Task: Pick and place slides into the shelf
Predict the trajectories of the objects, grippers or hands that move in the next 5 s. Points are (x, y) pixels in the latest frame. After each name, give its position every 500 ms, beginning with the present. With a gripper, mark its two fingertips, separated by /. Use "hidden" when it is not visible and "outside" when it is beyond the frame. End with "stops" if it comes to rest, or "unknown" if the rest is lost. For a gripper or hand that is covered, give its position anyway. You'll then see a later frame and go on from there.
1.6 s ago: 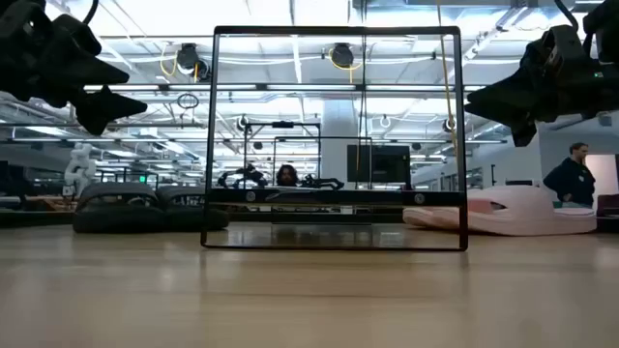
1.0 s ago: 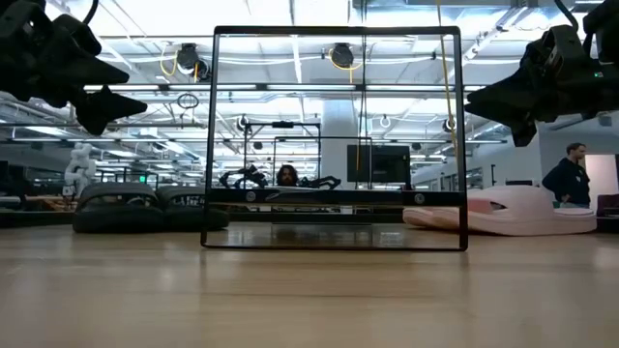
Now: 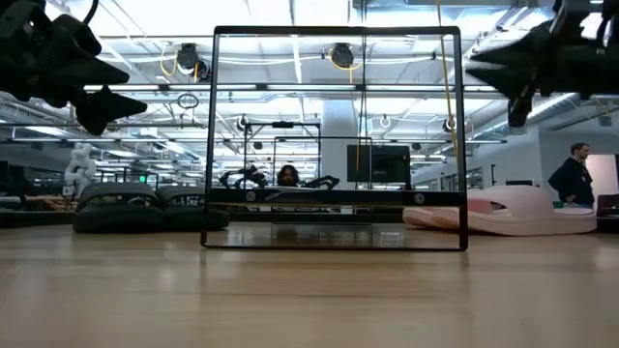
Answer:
robot's left gripper: (147, 111)/(130, 85) (158, 60)/(144, 25) outside outside (131, 21)/(148, 1) stops
robot's right gripper: (464, 70)/(462, 81) outside outside (475, 47)/(477, 49) (482, 99)/(486, 100) (480, 136)/(486, 141) (459, 152)/(469, 164) (459, 159)/(472, 176) (458, 179)/(471, 194) (449, 180)/(462, 196) (443, 187)/(456, 204)

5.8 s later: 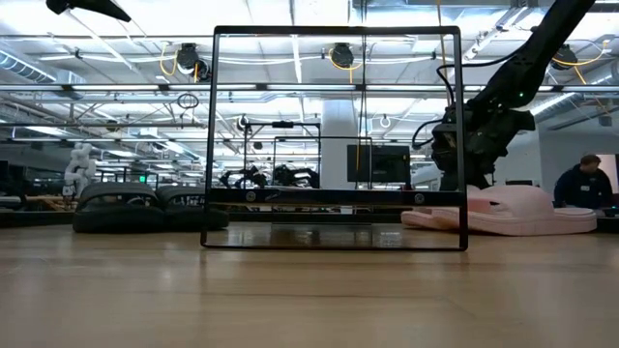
pink slide sandal: (461, 211) (420, 184) (379, 156) (349, 144) (337, 154) (328, 162) (324, 168) (321, 173) (316, 180) (324, 181) (322, 180)
robot's right gripper: (439, 196)/(441, 198) (408, 144)/(408, 145) (367, 116)/(367, 116) (306, 119)/(306, 119) (306, 140)/(306, 140) (312, 146)/(312, 146) (300, 150)/(300, 150) (301, 158)/(301, 158) (298, 164)/(298, 164) (305, 165)/(305, 166) (304, 164)/(304, 165)

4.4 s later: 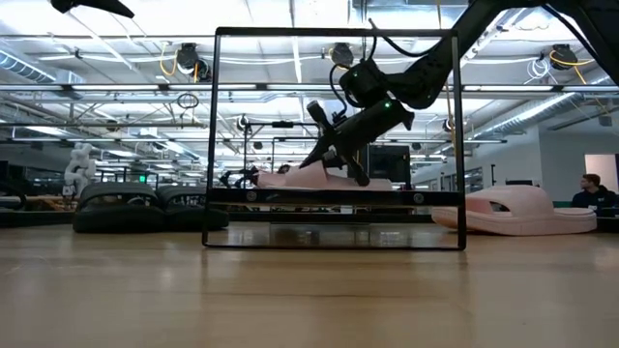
robot's left gripper: (136, 18)/outside (136, 18)/outside (136, 18)/outside (136, 18)/outside (136, 18)/outside (145, 24)/(159, 1) stops
robot's right gripper: (305, 167)/(305, 167) (304, 164)/(305, 165) (302, 161)/(303, 163) (299, 156)/(305, 167) (301, 157)/(308, 168) (302, 159)/(309, 170) (302, 160)/(309, 171) (310, 155)/(317, 166) (313, 155)/(321, 166) (315, 160)/(321, 167) (316, 161)/(316, 162)

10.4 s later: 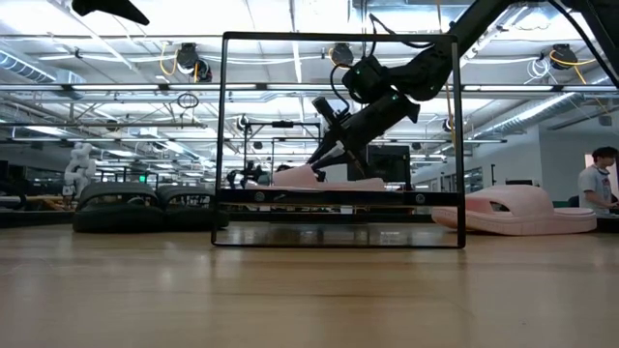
pink slide sandal: (314, 184) (311, 184) (311, 185) (311, 184) (311, 184) (315, 183) (320, 179) (324, 178) (328, 179) (325, 179) (319, 178)
robot's left gripper: (149, 25)/(161, 2) (149, 25)/(161, 2) (149, 25)/(161, 2) (149, 25)/(161, 2) (149, 25)/(161, 2) (153, 29)/(165, 7) (157, 29)/(169, 7) (163, 23)/outside (163, 23)/outside (163, 23)/outside (168, 18)/outside
robot's right gripper: (309, 165)/(310, 167) (309, 166)/(309, 166) (311, 167)/(311, 167) (311, 166)/(311, 166) (310, 162)/(310, 162) (312, 164)/(312, 164) (323, 152)/(323, 152) (324, 155)/(324, 155) (325, 158)/(325, 158) (322, 154)/(322, 154) (318, 155)/(318, 155)

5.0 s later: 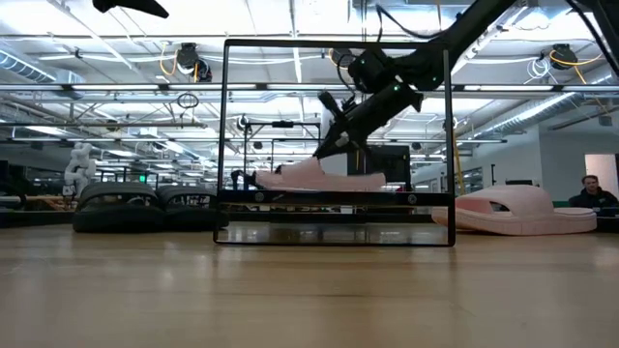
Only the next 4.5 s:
robot's left gripper: (168, 18)/outside (168, 17)/outside (168, 17)/outside (168, 17)/outside (168, 16)/outside (168, 16)/outside (167, 16)/outside (176, 26)/outside (184, 33)/(198, 7) (189, 28)/outside
robot's right gripper: (318, 155)/(318, 155) (313, 162)/(313, 162) (312, 160)/(313, 163) (312, 159)/(315, 164) (330, 149)/(334, 154) (426, 113)/(431, 117) (496, 158)/(502, 161) (504, 149)/(508, 152) (521, 166)/(529, 170) (505, 173)/(519, 183)

